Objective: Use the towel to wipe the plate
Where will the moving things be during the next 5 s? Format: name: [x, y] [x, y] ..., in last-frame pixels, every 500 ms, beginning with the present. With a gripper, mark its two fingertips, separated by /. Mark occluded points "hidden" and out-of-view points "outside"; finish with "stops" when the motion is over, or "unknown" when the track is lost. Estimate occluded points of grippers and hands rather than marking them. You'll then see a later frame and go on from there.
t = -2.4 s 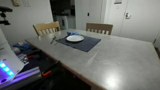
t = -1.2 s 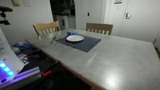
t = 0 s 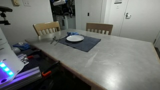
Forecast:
light blue towel: [72, 34] [72, 34] [72, 34] [72, 34] [72, 34] [72, 34] [72, 34] [72, 33] [72, 31] [72, 29] [73, 28]
gripper: [71, 18]/[65, 18] [70, 27]/[65, 28] [73, 31]/[68, 31] [73, 33]/[68, 33] [73, 33]/[69, 33] [73, 34]/[69, 34] [72, 35]/[71, 35] [71, 33]/[70, 33] [70, 29]/[69, 29] [71, 26]/[70, 26] [74, 28]/[73, 28]

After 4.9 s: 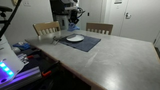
light blue towel: [73, 27] [74, 31] [76, 35] [77, 36] [78, 36] [78, 37] [74, 38] [69, 36] [69, 36] [72, 36] [73, 37]
gripper: [73, 28]/[73, 28] [74, 32]/[73, 32] [76, 36]/[75, 36] [76, 37]/[75, 36] [78, 37]/[77, 37] [80, 38]/[79, 38] [74, 39]/[73, 39] [68, 37]/[67, 36] [68, 37]/[67, 37] [73, 36]/[72, 36] [80, 38]/[79, 38]

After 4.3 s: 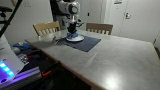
gripper: [71, 36]/[71, 36] [77, 37]/[77, 37] [79, 39]/[78, 39] [74, 40]/[73, 40] [70, 39]/[69, 39] [69, 39]/[68, 38] [71, 37]/[71, 37] [72, 37]/[71, 37] [69, 39]/[68, 39] [71, 40]/[71, 40] [74, 40]/[73, 40]

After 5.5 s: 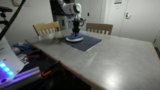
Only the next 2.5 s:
light blue towel: [76, 36] [73, 30] [71, 30] [73, 33] stops
gripper: [76, 37]/[75, 37] [73, 30]/[73, 30] [70, 31]/[70, 31] [72, 34]/[72, 34] [73, 34]/[72, 34] [74, 30]/[70, 30]

